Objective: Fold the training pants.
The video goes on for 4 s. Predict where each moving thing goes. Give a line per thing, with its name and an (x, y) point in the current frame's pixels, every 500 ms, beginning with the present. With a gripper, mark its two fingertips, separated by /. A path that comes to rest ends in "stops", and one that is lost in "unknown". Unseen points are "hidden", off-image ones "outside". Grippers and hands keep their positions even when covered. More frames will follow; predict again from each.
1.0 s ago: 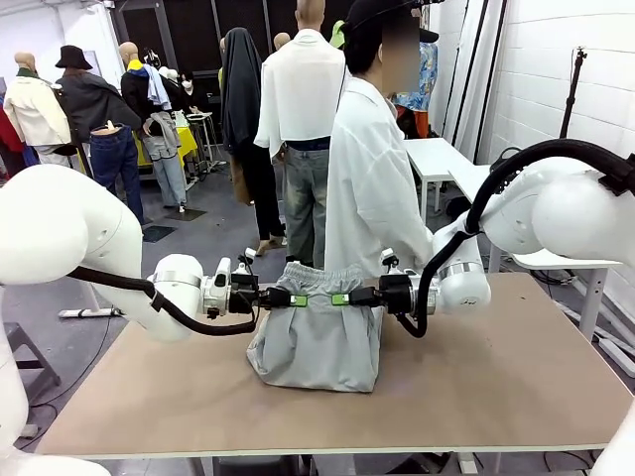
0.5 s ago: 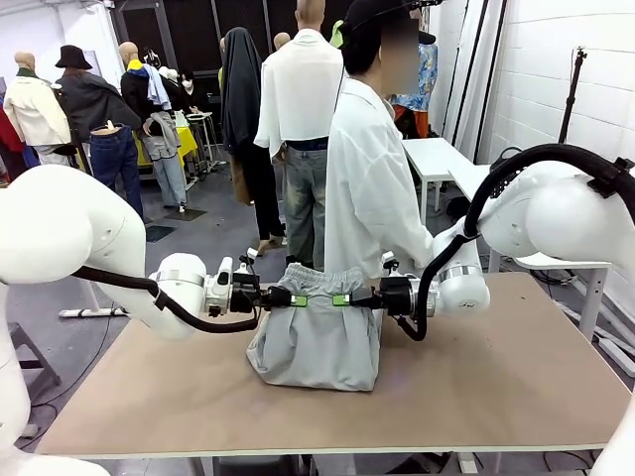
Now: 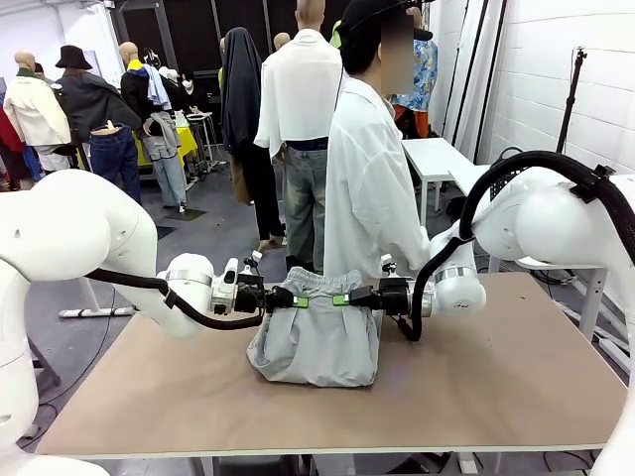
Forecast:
left gripper: (308, 302)/(307, 305) (309, 304)/(308, 307) (304, 304)/(302, 308) (297, 300)/(294, 312) (288, 296)/(279, 313) (274, 289)/(263, 305) (259, 279)/(247, 295) stops
right gripper: (333, 300)/(334, 303) (334, 302)/(335, 305) (336, 303)/(337, 307) (343, 300)/(348, 312) (354, 296)/(365, 313) (364, 285)/(378, 303) (374, 270)/(389, 287) (378, 265)/(393, 282) (378, 265)/(392, 282)

